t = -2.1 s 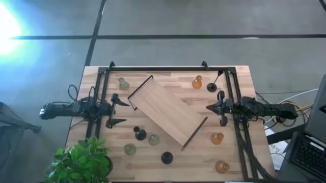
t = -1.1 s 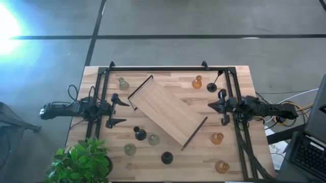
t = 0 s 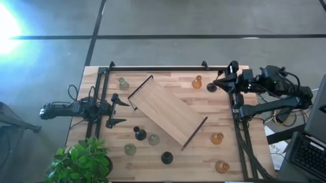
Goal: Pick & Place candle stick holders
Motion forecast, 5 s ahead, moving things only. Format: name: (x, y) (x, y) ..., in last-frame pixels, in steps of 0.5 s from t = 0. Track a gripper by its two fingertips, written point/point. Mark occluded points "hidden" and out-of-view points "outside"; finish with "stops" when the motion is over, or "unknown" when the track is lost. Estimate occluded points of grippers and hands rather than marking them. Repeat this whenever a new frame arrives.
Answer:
robot's right gripper: (213, 82)/(213, 82) (199, 94)/(199, 94) (189, 130)/(189, 130) (183, 146)/(183, 146) (183, 156)/(183, 156) (179, 152)/(179, 152) (172, 159)/(172, 159) (171, 161)/(171, 158) (169, 159)/(170, 154) (167, 160)/(167, 155) (165, 158)/(165, 154)

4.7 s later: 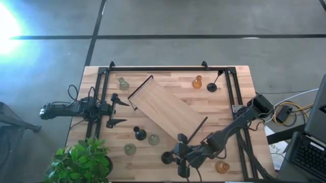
black candlestick holder: (167, 158) (167, 158) (168, 159) (167, 148) (165, 121) (166, 94) (168, 89) stops
robot's right gripper: (167, 160)/(167, 155) (164, 159)/(164, 155) (164, 157)/(164, 157) (159, 149)/(159, 149) (163, 114)/(163, 114) (164, 84)/(164, 84) (170, 80)/(170, 80) (170, 82)/(170, 82) (169, 83)/(169, 83) stops

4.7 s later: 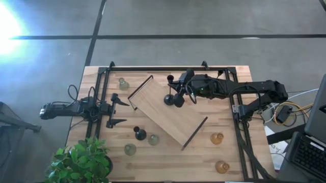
robot's right gripper: (168, 84)/(168, 84) (168, 85)/(168, 85) (167, 87)/(169, 83) (190, 92)/(192, 87) (209, 92)/(213, 91) (211, 93)/(215, 92) (214, 87)/(220, 87) (215, 84)/(219, 84) (213, 81)/(218, 80) (214, 79)/(219, 79) (216, 76)/(220, 77)

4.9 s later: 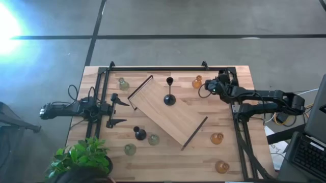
black candlestick holder: (215, 82) (215, 77) (215, 72) (204, 85) (193, 97) (184, 99) (183, 99) (181, 99) stops
robot's right gripper: (215, 77)/(220, 77) (218, 76)/(218, 76) (215, 67)/(215, 67) (209, 76)/(209, 76) (189, 94)/(189, 94) (180, 96)/(180, 96) (180, 95)/(180, 95) (177, 95)/(177, 95) stops

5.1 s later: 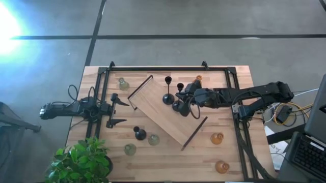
robot's left gripper: (129, 106)/(127, 120) (129, 106)/(127, 120) (129, 106)/(127, 120) (129, 106)/(127, 120) (129, 106)/(127, 120) (129, 106)/(127, 120) (129, 106)/(127, 120) (129, 106)/(127, 120) (122, 99)/(117, 112) (103, 90)/(93, 103) (112, 94)/(103, 106)
robot's right gripper: (175, 95)/(175, 95) (176, 97)/(176, 96) (175, 99)/(177, 95) (179, 99)/(182, 93) (209, 98)/(211, 93) (218, 93)/(218, 93) (226, 92)/(226, 92) (225, 92)/(225, 92) stops

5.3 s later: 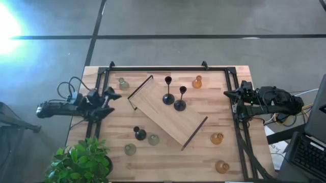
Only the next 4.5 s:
robot's left gripper: (123, 96)/(117, 108) (128, 109)/(124, 118) (130, 116)/(126, 124) (131, 117)/(129, 125) (132, 119)/(129, 127) (133, 125)/(129, 133) (136, 125)/(133, 133) (138, 126)/(136, 134) (140, 128)/(137, 136) (143, 129)/(140, 137)

